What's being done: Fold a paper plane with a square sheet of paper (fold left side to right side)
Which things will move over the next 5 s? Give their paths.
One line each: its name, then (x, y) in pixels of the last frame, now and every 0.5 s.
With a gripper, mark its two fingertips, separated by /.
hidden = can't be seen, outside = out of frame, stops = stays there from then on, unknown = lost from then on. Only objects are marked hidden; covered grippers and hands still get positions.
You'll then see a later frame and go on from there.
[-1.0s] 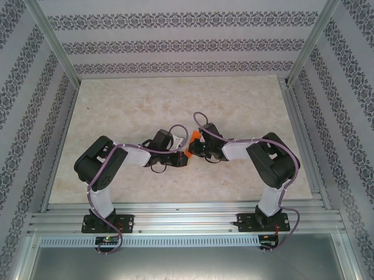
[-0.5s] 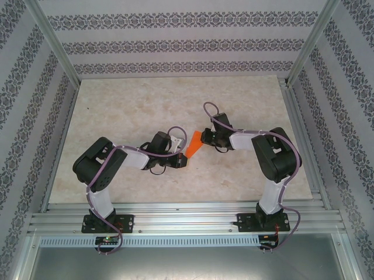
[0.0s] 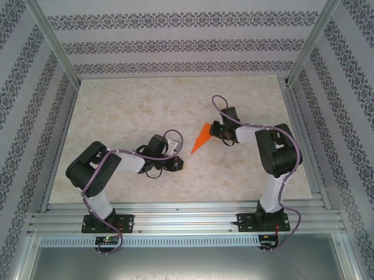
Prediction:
orange paper plane: (202, 136) (202, 136) (202, 136) (201, 139) (197, 151) (203, 156) (203, 156) (203, 156) (203, 154) (204, 140) (210, 104)
robot's left gripper: (184, 166)/(184, 166) (171, 153)/(177, 153) (161, 147)/(169, 148) (159, 147)/(167, 148) (154, 145)/(165, 145) (164, 153)/(173, 152) (165, 152)/(174, 151) (165, 152)/(174, 151) (165, 151)/(174, 150) (149, 144)/(164, 143) (128, 148)/(148, 146)
robot's right gripper: (211, 130)/(212, 131) (212, 121)/(219, 124) (197, 135)/(207, 135) (207, 139)/(207, 139) (198, 145)/(198, 145) (210, 154)/(214, 154) (205, 162)/(213, 161) (201, 163)/(209, 162) (204, 166)/(207, 165) (206, 148)/(206, 148) (210, 111)/(211, 111)

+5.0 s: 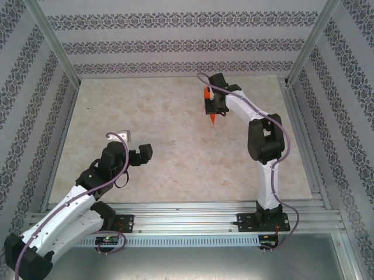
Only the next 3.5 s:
robot's left gripper: (128, 148)/(148, 146) (125, 152)/(146, 150) (126, 152)/(147, 151) (127, 153)/(147, 152) (124, 153)/(145, 151) (103, 146)/(124, 138) (96, 145)/(118, 140) (104, 133)/(125, 131)
robot's right gripper: (210, 111)/(211, 111) (208, 117)/(210, 117) (207, 117)/(211, 117) (207, 117)/(213, 117) (209, 111)/(217, 111) (229, 125)/(243, 124) (255, 137)/(275, 142) (253, 123)/(273, 127)

